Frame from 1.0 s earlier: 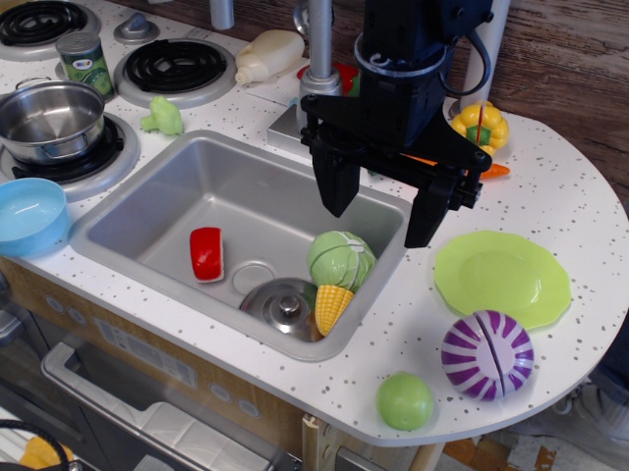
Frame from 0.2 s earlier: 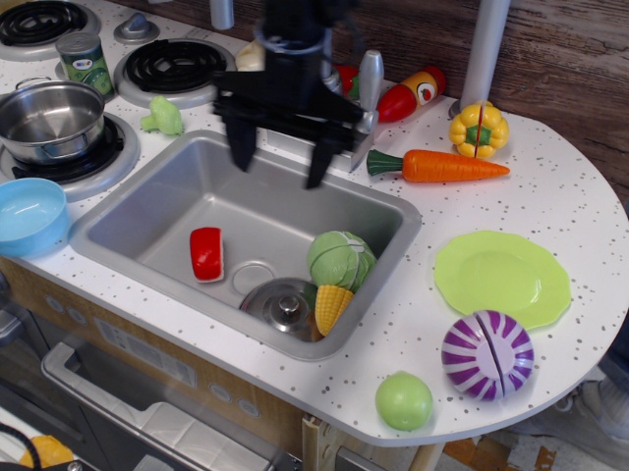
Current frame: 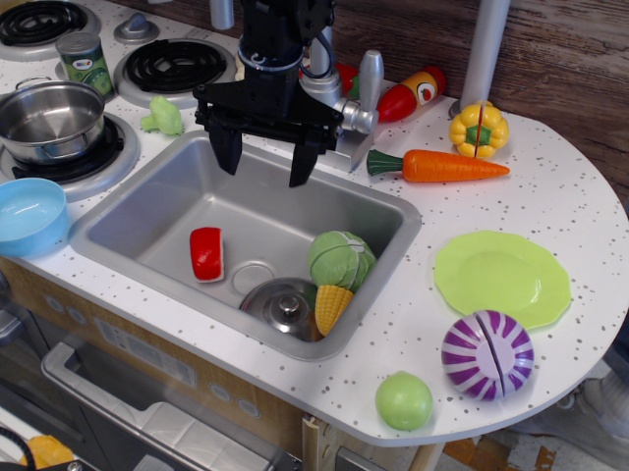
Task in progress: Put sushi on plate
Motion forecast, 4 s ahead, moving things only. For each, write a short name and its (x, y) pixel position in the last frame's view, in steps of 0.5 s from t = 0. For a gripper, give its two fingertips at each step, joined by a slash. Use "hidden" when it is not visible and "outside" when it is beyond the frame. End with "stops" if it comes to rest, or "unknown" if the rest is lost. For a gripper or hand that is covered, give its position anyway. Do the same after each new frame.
red and white sushi: (206, 254) (206, 254) (206, 254) (202, 255) (196, 255) (200, 244) (225, 184) (367, 203) (508, 222)
black robot gripper: (231, 175)/(296, 186) (197, 217)/(259, 222) (177, 256)/(238, 259) (168, 263)/(226, 265) (171, 272)/(223, 274) (178, 260)/(220, 265) (205, 194)/(249, 210) (342, 214)/(390, 233) (479, 234)/(532, 255)

